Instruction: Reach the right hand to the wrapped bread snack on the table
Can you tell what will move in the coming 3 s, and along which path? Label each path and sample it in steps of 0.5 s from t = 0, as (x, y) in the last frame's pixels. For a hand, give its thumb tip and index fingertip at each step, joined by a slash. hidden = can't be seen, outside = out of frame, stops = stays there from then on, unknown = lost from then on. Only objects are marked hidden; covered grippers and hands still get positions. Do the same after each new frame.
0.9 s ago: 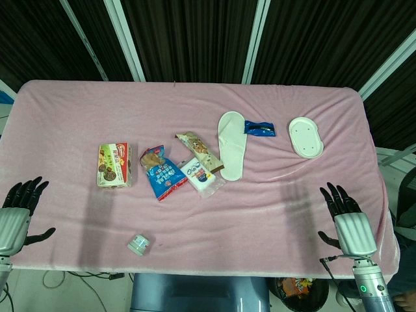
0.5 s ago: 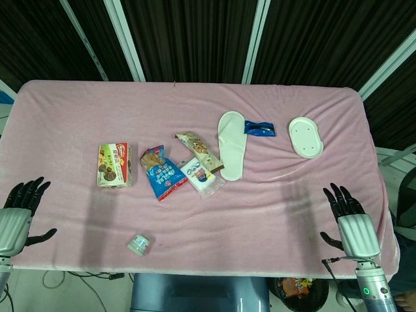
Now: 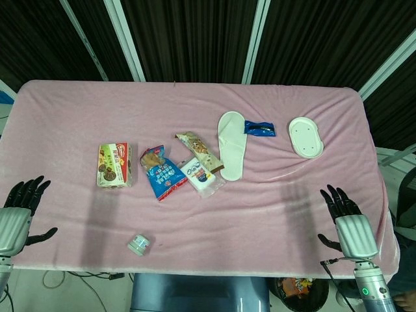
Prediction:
wrapped bread snack: (200, 151) (200, 151) (200, 151) (200, 150) (199, 149) (195, 147) (190, 145)
left robot hand: (57, 228)/(50, 181) (55, 228)/(47, 181) (55, 227)/(47, 179) (54, 226)/(45, 178) (54, 225)/(45, 177) stops
right robot hand: (318, 235)/(320, 190) (278, 213)/(279, 166) (229, 183)/(228, 138) (207, 166)/(208, 125) (204, 163)/(209, 129) (201, 164)/(205, 141) (196, 161)/(200, 146)

